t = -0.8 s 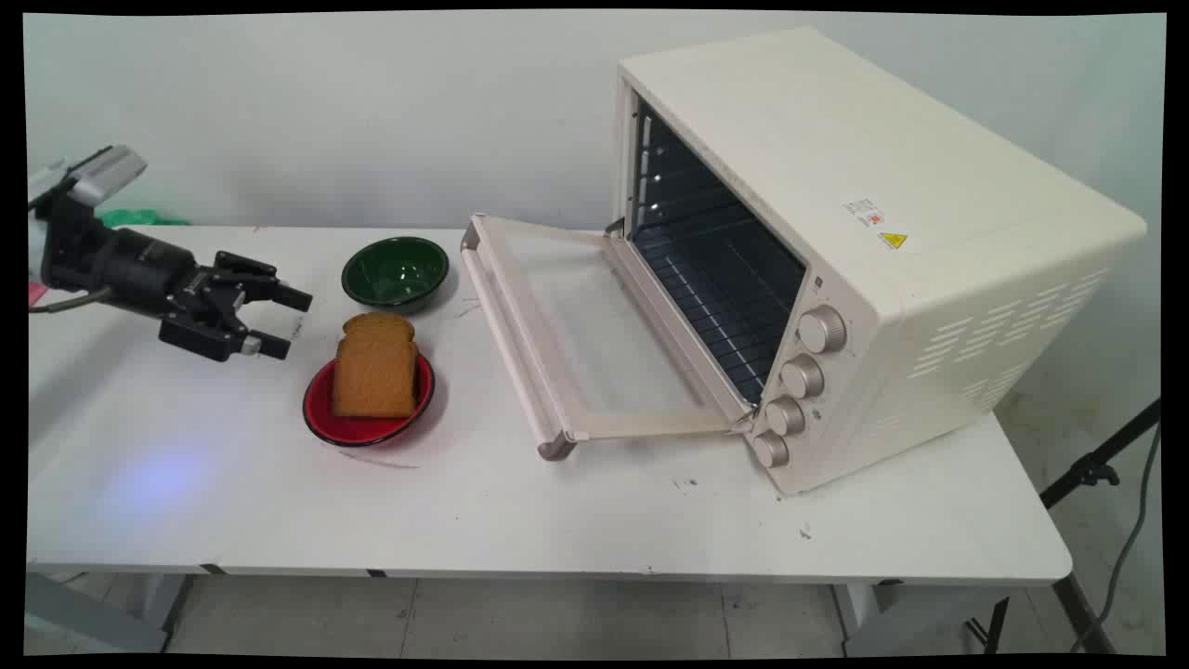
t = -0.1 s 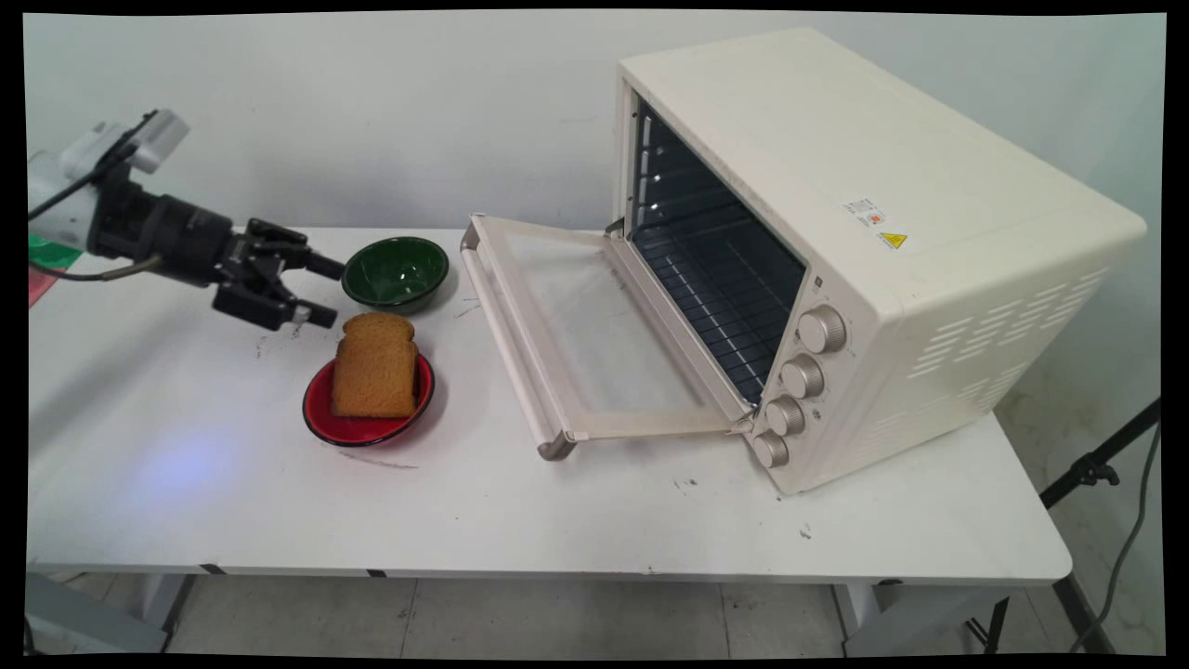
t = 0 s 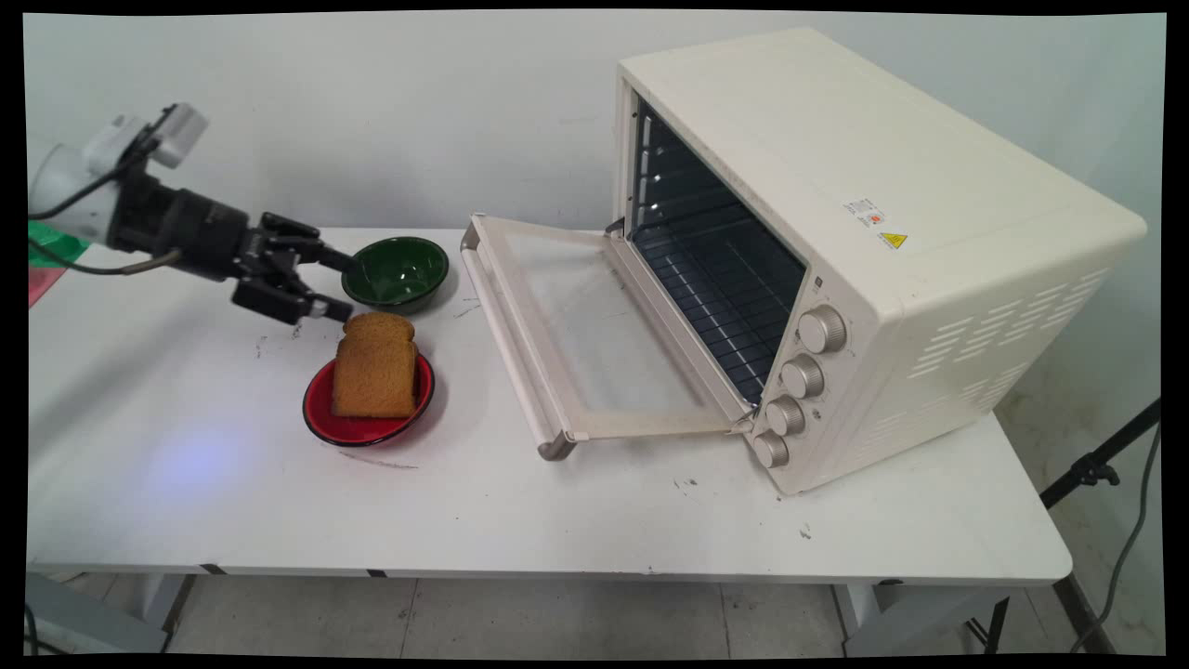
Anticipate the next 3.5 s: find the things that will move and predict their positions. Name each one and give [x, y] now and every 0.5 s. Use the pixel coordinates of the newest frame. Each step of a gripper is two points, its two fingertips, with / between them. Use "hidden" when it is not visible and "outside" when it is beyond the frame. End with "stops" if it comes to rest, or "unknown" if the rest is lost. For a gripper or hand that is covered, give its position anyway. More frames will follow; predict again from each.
glass oven door with handle: [593, 333] [593, 333] [593, 333] [593, 333] [593, 333] [597, 325] [611, 306] [636, 282]
black robot gripper: [349, 312]/[359, 268] [405, 314]/[411, 273] [442, 329]/[444, 299] [478, 344]/[476, 327] [497, 349]/[493, 339] [504, 330]/[500, 321] [520, 290]/[518, 279] [548, 244]/[549, 232]

